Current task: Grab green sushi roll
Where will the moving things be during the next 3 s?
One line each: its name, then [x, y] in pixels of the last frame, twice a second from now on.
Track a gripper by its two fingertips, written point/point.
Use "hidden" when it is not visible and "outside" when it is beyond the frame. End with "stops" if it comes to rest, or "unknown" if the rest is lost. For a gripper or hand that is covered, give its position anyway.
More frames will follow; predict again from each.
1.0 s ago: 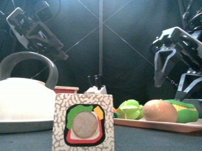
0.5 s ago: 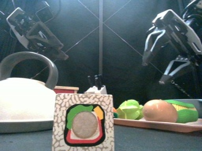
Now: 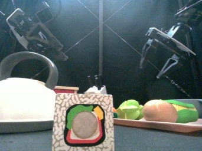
right gripper: [141, 67]/[157, 78] [150, 73]/[167, 77] [145, 82]/[159, 85] [147, 94]/[161, 97] [146, 104]/[159, 106] [147, 107]/[159, 109] [149, 104]/[159, 105]

